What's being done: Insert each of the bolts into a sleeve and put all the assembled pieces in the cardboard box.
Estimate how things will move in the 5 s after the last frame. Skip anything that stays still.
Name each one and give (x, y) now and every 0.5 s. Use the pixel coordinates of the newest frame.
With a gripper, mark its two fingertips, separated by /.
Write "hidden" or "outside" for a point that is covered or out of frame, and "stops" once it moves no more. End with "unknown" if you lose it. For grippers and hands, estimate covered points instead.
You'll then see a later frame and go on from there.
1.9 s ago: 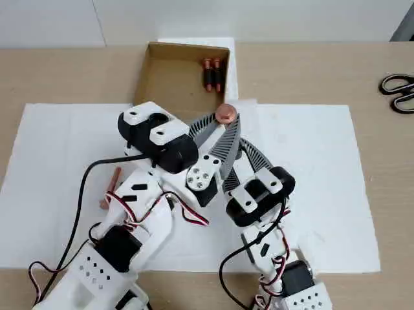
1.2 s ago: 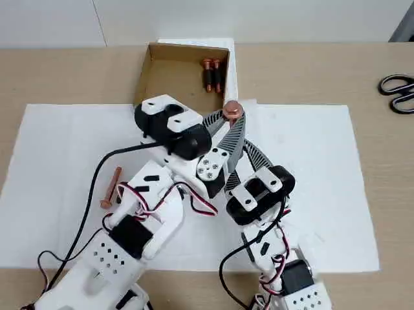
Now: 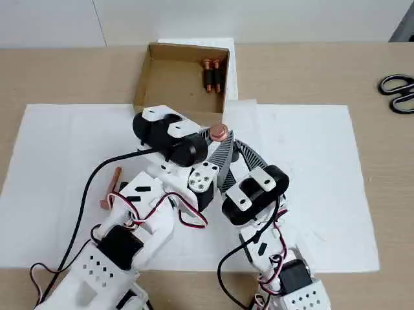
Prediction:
copper bolt: (220, 139) (227, 145) (234, 141) (232, 146) (235, 150) (239, 149) (266, 143) (236, 90) (208, 66) (201, 72) (198, 76)
black sleeve: (232, 152) (235, 150) (235, 150) (233, 150) (235, 151) (239, 150) (266, 147) (236, 92) (208, 68) (201, 73) hidden
left gripper: (216, 128)/(232, 131) (224, 132)/(239, 137) (219, 134)/(255, 160) (213, 130)/(243, 149) (204, 112)/(239, 127) (138, 96)/(149, 98) (108, 122)/(113, 123) (69, 134)/(73, 134) (42, 145)/(46, 144) stops
right gripper: (221, 148)/(235, 139) (225, 146)/(241, 139) (226, 147)/(243, 139) (223, 148)/(240, 139) (224, 147)/(241, 139) (228, 145)/(246, 137) (256, 139)/(275, 132) (227, 88)/(244, 83) (201, 67)/(217, 64) (193, 75)/(208, 72) (190, 79)/(206, 77)

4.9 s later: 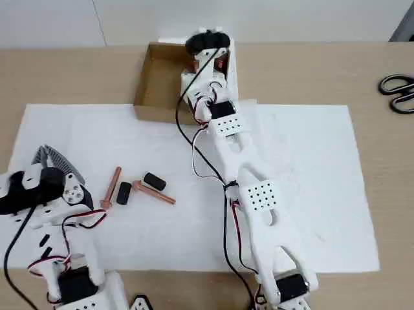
black sleeve: (155, 181) (155, 181) (155, 181) (155, 181) hidden hidden hidden hidden hidden (162, 178) (183, 178)
left gripper: (41, 146)/(46, 145) (41, 146)/(46, 145) (41, 146)/(46, 145) (31, 156)/(36, 154) (9, 182)/(10, 179) (0, 192)/(0, 189) (0, 192)/(0, 189) (0, 192)/(0, 189) (0, 190)/(0, 187) (0, 188)/(0, 185) (6, 180)/(8, 178)
right gripper: (191, 79)/(206, 77) (189, 78)/(208, 76) (181, 90)/(200, 85) (160, 132)/(176, 121) (150, 167)/(164, 153) (147, 183)/(159, 168) (148, 186)/(159, 171) (150, 187)/(160, 173) (153, 184)/(162, 172) (157, 182)/(164, 171) (178, 182)/(187, 172)

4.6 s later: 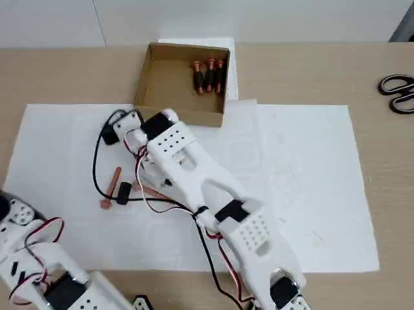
black sleeve: (162, 178) (188, 178) (215, 177) (241, 177) hidden (266, 186) hidden hidden hidden hidden hidden
left gripper: (0, 187)/(0, 185) (8, 178)/(10, 176) (16, 169)/(20, 168) (24, 160)/(30, 160) (50, 143)/(59, 140) (100, 164)/(114, 156) (126, 182)/(144, 170) (127, 187)/(144, 172) (133, 195)/(145, 179) (136, 193)/(143, 184) (145, 189)/(152, 181)
right gripper: (157, 181)/(164, 171) (183, 182)/(193, 173) (209, 182)/(221, 174) (234, 183)/(249, 176) (257, 186)/(272, 180) (258, 191)/(274, 184) (253, 197)/(270, 191) (249, 184)/(265, 179) (254, 183)/(270, 178) stops

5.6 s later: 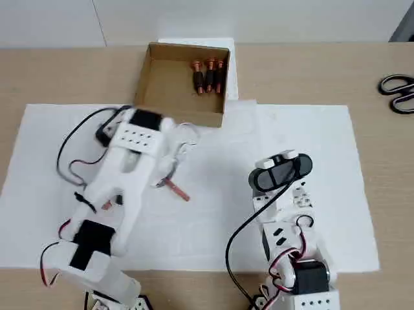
copper bolt: (171, 185) (170, 142) (168, 100) (192, 92) (233, 108) (241, 112) (228, 106) (235, 112) (239, 125) (237, 139) (242, 148)
black sleeve: hidden hidden (248, 145) (251, 143) (255, 141) hidden (237, 145) hidden hidden (237, 147) (242, 151)
left gripper: (158, 182)/(166, 174) (161, 141)/(172, 136) (163, 99)/(177, 98) (188, 91)/(204, 93) (227, 104)/(244, 108) (235, 107)/(252, 111) (222, 100)/(239, 104) (230, 105)/(247, 110) (233, 112)/(254, 122) (229, 120)/(257, 136) (191, 119)/(214, 133)
right gripper: (256, 183)/(272, 177) (249, 166)/(264, 160) (242, 150)/(257, 143) (242, 142)/(257, 135) (246, 141)/(263, 134) (232, 145)/(248, 138) (227, 143)/(243, 135) (227, 142)/(244, 135) (227, 142)/(244, 135) (227, 143)/(244, 136) (233, 148)/(250, 141)

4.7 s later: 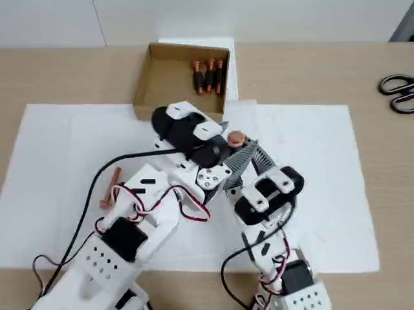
copper bolt: (237, 145) (246, 150) (254, 155) (262, 134) hidden (184, 68) (185, 73) hidden hidden (188, 85) (188, 85)
black sleeve: (237, 147) (246, 153) (255, 160) hidden (221, 79) (195, 71) (185, 72) hidden hidden (188, 85) (188, 85)
left gripper: (228, 123)/(258, 141) (167, 117)/(185, 127) (106, 111)/(113, 112) (44, 132)/(50, 132) (10, 160)/(15, 158) (3, 180)/(4, 177) (0, 189)/(0, 185) (0, 189)/(0, 185) (0, 196)/(1, 192) (0, 206)/(2, 203) (0, 215)/(1, 212)
right gripper: (227, 143)/(245, 136) (236, 151)/(254, 144) (246, 159)/(263, 152) (245, 129)/(262, 122) (213, 78)/(230, 74) (187, 72)/(203, 69) (177, 74)/(193, 72) (177, 80)/(195, 77) (169, 94)/(188, 89) (154, 117)/(173, 112) (138, 145)/(157, 143)

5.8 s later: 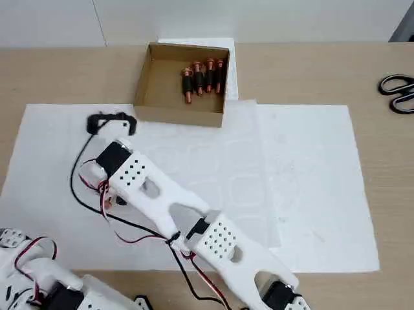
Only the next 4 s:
black sleeve: (124, 193) (124, 193) (124, 193) (130, 183) (145, 156) hidden hidden (266, 160) (268, 162)
left gripper: (0, 229)/(0, 225) (0, 229)/(0, 225) (0, 229)/(0, 225) (0, 229)/(0, 225) (0, 228)/(0, 224) (29, 198)/(34, 195) (67, 172)/(72, 170) (82, 165)/(88, 165) (87, 166)/(93, 166)
right gripper: (113, 190)/(133, 192) (114, 190)/(132, 193) (116, 190)/(131, 193) (123, 180)/(137, 183) (138, 154)/(152, 156) (179, 130)/(193, 130) (222, 126)/(235, 121) (257, 161)/(274, 164) (261, 163)/(277, 164)

